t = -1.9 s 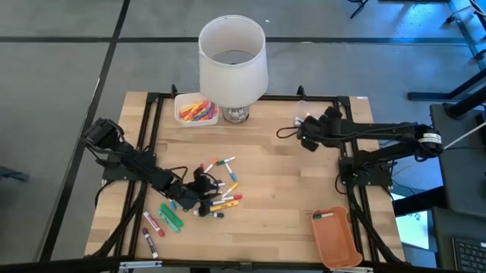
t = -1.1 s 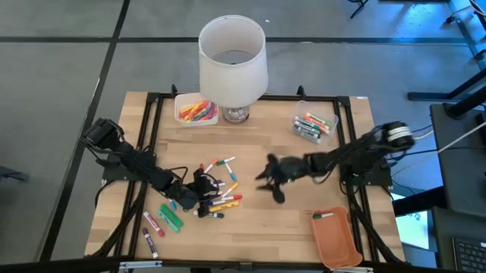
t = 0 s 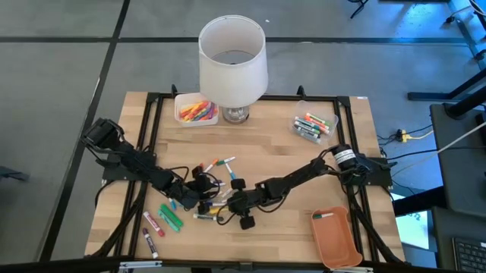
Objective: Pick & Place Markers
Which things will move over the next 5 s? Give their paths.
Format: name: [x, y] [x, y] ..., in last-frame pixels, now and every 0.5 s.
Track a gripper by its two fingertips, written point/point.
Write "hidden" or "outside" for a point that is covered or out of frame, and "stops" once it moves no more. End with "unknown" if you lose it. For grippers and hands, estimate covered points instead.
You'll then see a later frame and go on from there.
yellow highlighter: [223, 207] [237, 201] [242, 194] [240, 194] [237, 195] [224, 168] [199, 134] [190, 113] stops
robot's left gripper: [218, 187]/[219, 192] [218, 185]/[220, 190] [228, 192]/[228, 198] [238, 192]/[239, 200] [239, 194]/[239, 198] [226, 168]/[227, 171] [197, 133]/[199, 135] [185, 118]/[188, 120] [187, 116]/[193, 121] [204, 180]/[204, 187] [206, 217]/[204, 224]
robot's right gripper: [231, 208]/[231, 205] [241, 203]/[240, 199] [247, 190]/[247, 187] [243, 195]/[243, 191] [243, 196]/[243, 192] [253, 183]/[253, 173] [263, 176]/[265, 167] [259, 179]/[260, 170] [258, 180]/[259, 170] [270, 189]/[270, 179] [264, 201]/[265, 190]

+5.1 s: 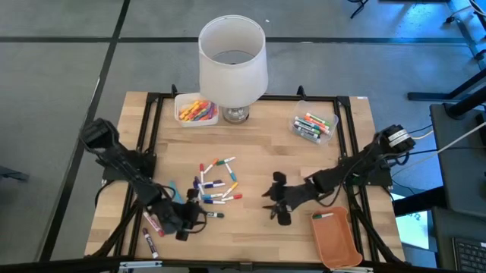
green-capped dry-erase marker: [209, 214] [207, 202] [206, 201] [207, 201] [214, 202] [225, 198] [231, 194] [233, 193] [250, 175] [273, 151] [292, 137]
robot's left gripper: [207, 215]/[206, 223] [205, 212]/[205, 219] [208, 205]/[207, 212] [198, 197]/[198, 205] [207, 204]/[207, 207] [220, 195]/[219, 198] [226, 191]/[225, 194] [225, 192]/[225, 195] [227, 184]/[228, 194] [224, 183]/[226, 192] [224, 178]/[227, 187]
robot's right gripper: [263, 207]/[262, 197] [261, 206]/[260, 195] [260, 207]/[259, 197] [261, 207]/[259, 197] [253, 206]/[252, 195] [240, 202]/[240, 191] [236, 200]/[236, 189] [236, 196]/[236, 192] [247, 183]/[247, 180] [285, 148]/[287, 145] [310, 130]/[312, 128]

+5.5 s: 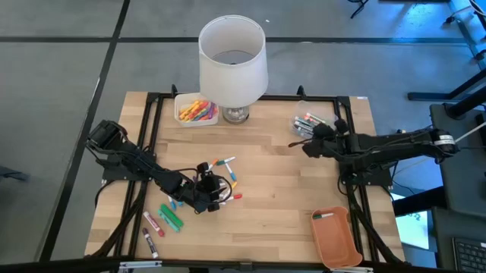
blue highlighter: [175, 193] [175, 193] [175, 193] [175, 193] hidden hidden hidden hidden hidden [196, 109] [195, 109]
robot's left gripper: [224, 178]/[227, 187] [224, 181]/[226, 190] [224, 181]/[226, 190] [218, 190]/[218, 199] [175, 187]/[174, 194] [175, 189]/[173, 196] [178, 180]/[177, 183] [192, 142]/[192, 144] [194, 108]/[196, 112] [189, 130]/[193, 136] [171, 188]/[171, 194]
robot's right gripper: [313, 130]/[316, 128] [309, 127]/[312, 124] [305, 127]/[311, 123] [287, 141]/[292, 134] [279, 158]/[284, 150] [276, 160]/[280, 152] [274, 159]/[279, 151] [274, 159]/[278, 151] [274, 162]/[277, 154] [274, 164]/[277, 156] [273, 166]/[277, 158]

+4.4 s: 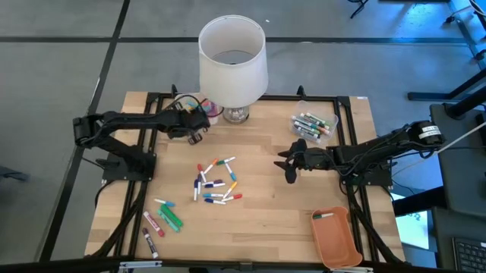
green highlighter: [172, 215] [172, 215] [172, 215] hidden hidden hidden hidden hidden [176, 165] [162, 170] [156, 172]
small marker with light blue cap: [164, 202] [164, 202] hidden hidden hidden [168, 191] stops
robot's left gripper: [187, 117]/[191, 123] [173, 180]/[174, 186] [182, 210]/[180, 216] [176, 214]/[173, 220] [186, 205]/[185, 208] [207, 168]/[208, 172] [203, 122]/[204, 125] [195, 108]/[197, 112] [194, 137]/[196, 141] [176, 158]/[181, 162] [161, 164]/[167, 169]

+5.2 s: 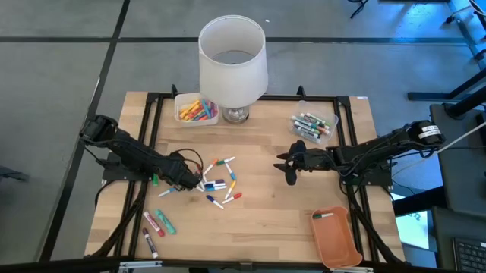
robot's left gripper: [161, 170]/[167, 175] [157, 179]/[162, 183] [155, 182]/[159, 184] [160, 181]/[164, 184] [158, 182]/[159, 183] [153, 182]/[153, 182] [154, 184]/[154, 184] [152, 183]/[152, 183] [162, 177]/[162, 178] [165, 164]/[167, 166] [158, 167]/[169, 169]

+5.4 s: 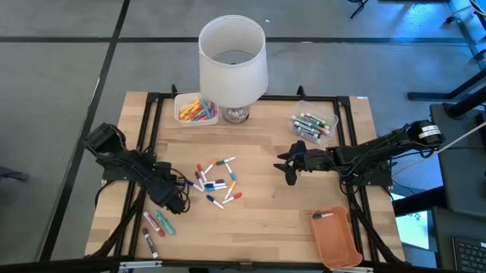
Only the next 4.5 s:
green highlighter: [159, 171] [171, 164] [183, 136] [195, 108] [197, 113] stops
teal highlighter: [164, 222] [164, 222] [164, 222] [164, 222] [164, 222] [164, 222] [164, 222] [164, 222] [168, 216] [175, 207]
robot's left gripper: [159, 176]/[167, 177] [165, 174]/[168, 175] [173, 150]/[176, 151] [188, 118]/[191, 121] [190, 112]/[192, 117] [195, 126]/[198, 133] [180, 183]/[182, 189] [163, 220]/[163, 226] [164, 212]/[162, 219] [172, 207]/[171, 210]

